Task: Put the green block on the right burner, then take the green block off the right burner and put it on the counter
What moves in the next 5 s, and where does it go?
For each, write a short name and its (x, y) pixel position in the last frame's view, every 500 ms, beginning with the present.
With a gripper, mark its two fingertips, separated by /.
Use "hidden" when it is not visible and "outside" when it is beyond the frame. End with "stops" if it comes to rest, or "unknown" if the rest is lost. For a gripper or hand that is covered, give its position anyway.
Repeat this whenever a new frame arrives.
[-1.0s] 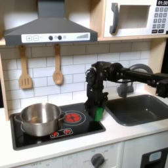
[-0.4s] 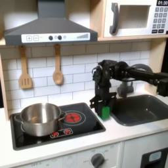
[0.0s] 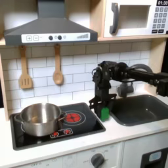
gripper: (98, 115)/(104, 113) (98, 118)/(104, 116) (101, 119)/(106, 117) (99, 121)/(110, 117) (100, 119)/(111, 114) (98, 109)/(110, 104) (92, 108)/(103, 102) (83, 111)/(96, 106) (80, 117)/(92, 112) stops

